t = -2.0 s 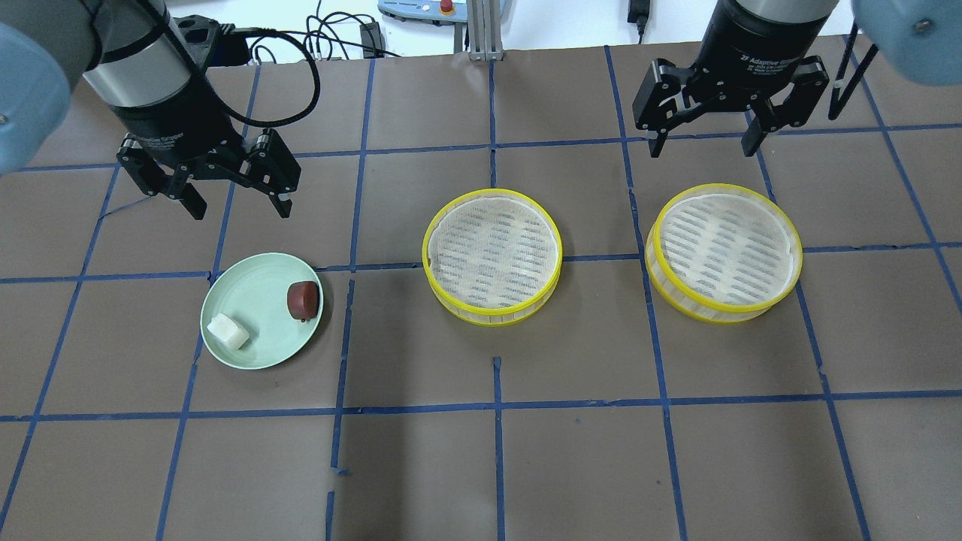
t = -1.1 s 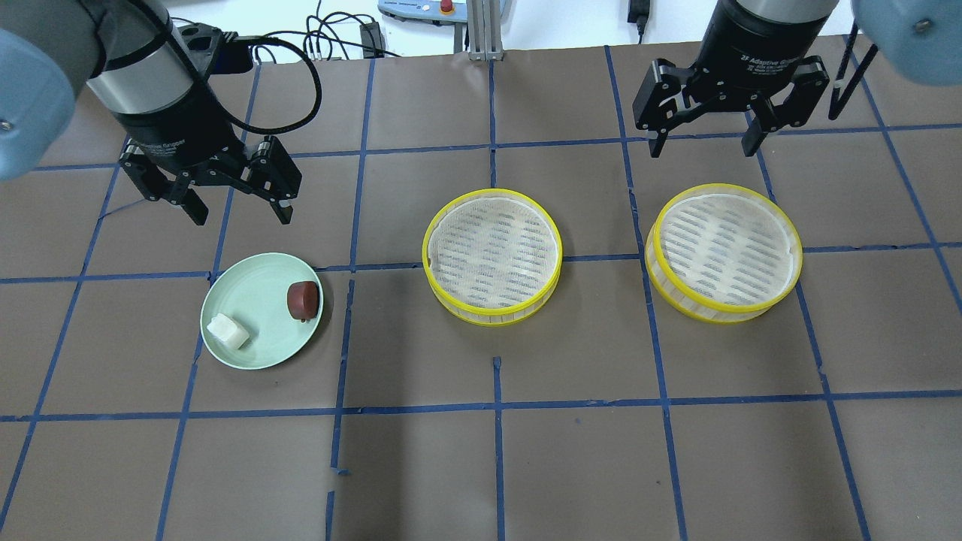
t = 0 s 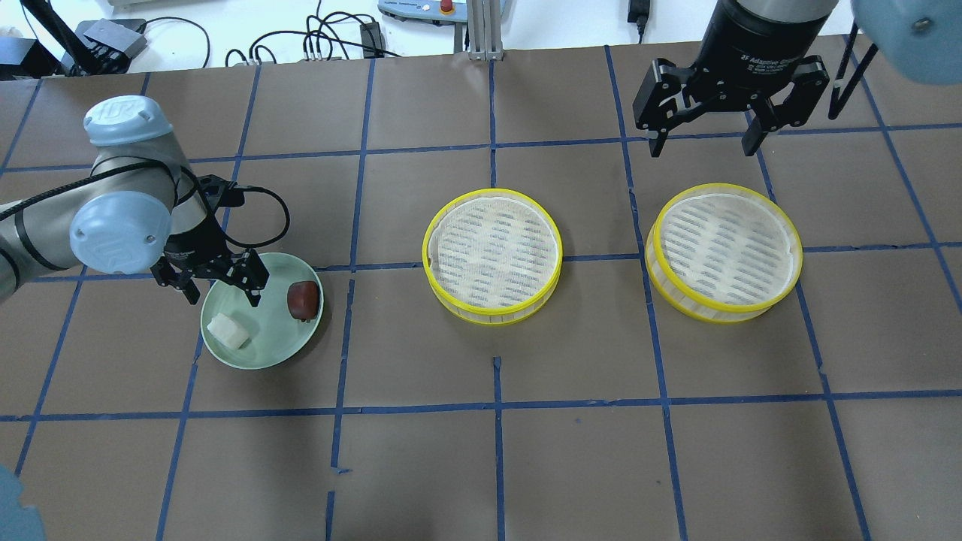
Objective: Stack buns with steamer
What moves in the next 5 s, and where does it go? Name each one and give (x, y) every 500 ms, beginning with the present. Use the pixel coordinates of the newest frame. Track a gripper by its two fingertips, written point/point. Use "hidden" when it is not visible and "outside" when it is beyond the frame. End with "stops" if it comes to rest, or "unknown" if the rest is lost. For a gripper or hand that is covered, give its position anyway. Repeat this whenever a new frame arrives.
white bun: (228, 331) (228, 331) (240, 319) (281, 278) (351, 245) (462, 239) (486, 267) (483, 293) stops
yellow-rimmed steamer tray: (723, 252) (723, 252) (723, 252) (723, 252) (723, 252) (723, 252) (723, 252) (726, 250) (705, 244) (611, 234) (517, 224)
robot's left gripper: (200, 303)/(255, 305) (207, 319)/(257, 321) (227, 335)/(246, 337) (228, 285)/(232, 286) (347, 243)/(350, 243) (471, 239)/(476, 236) (480, 258)/(521, 241) (383, 230)/(438, 227) (308, 266)/(359, 270) (289, 287)/(333, 290) (301, 290)/(318, 291)
robot's right gripper: (656, 151)/(741, 151) (656, 151)/(741, 151) (664, 148)/(749, 148) (753, 156)/(830, 162) (788, 185)/(850, 182) (781, 229)/(835, 223) (772, 251)/(821, 246) (789, 251)/(799, 250) (791, 234)/(796, 234) (703, 210)/(708, 210) (599, 221)/(605, 221)

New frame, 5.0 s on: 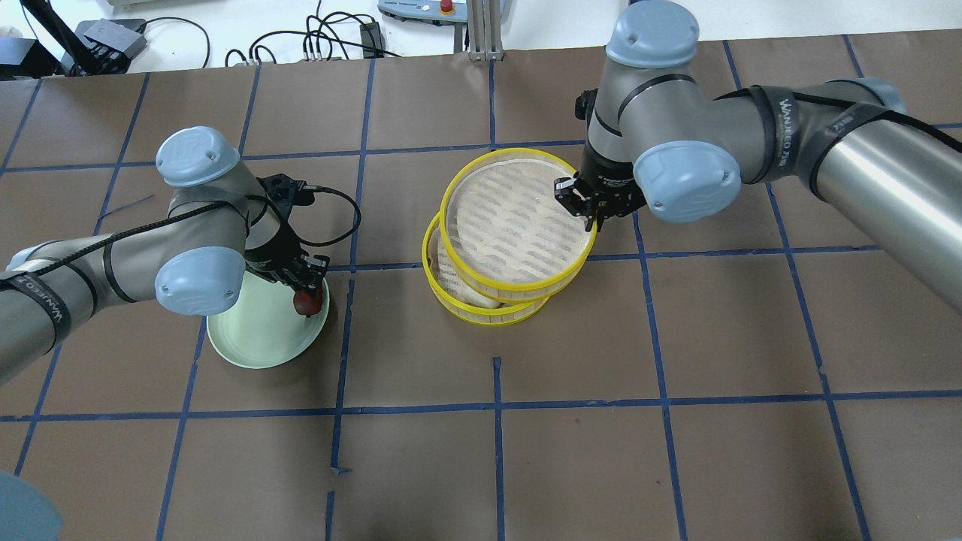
brown bun: (307, 299) (304, 262) (355, 216) (407, 197) (446, 198) (449, 203) (451, 207) (438, 214) (454, 222) (486, 207) (508, 195)
yellow-rimmed steamer tray: (517, 224) (497, 237) (495, 243) stops
robot's left gripper: (301, 290)/(318, 291) (300, 253)/(306, 253) (353, 206)/(358, 206) (408, 186)/(412, 185) (467, 191)/(472, 190) (465, 190)/(470, 189) (447, 196)/(452, 195) (426, 207)/(472, 195) (425, 215)/(482, 199) (432, 211)/(491, 199) (337, 183)/(398, 174)
robot's right gripper: (599, 221)/(605, 221) (568, 241)/(573, 241) (564, 248)/(570, 248) (562, 249)/(568, 249) (562, 248)/(567, 248) (558, 249)/(564, 249) (546, 236)/(580, 237) (569, 172)/(638, 179) (618, 156)/(701, 165) (620, 167)/(702, 168) (619, 167)/(701, 168)

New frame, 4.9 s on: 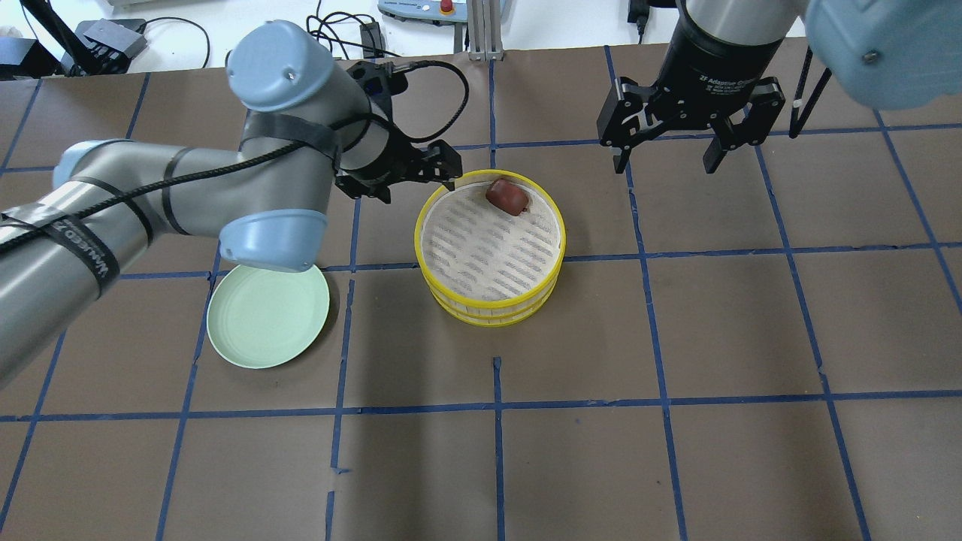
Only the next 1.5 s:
robot's left gripper: (364, 191)/(423, 179) (243, 156)/(313, 150) (179, 178)/(258, 177) (191, 204)/(268, 203)

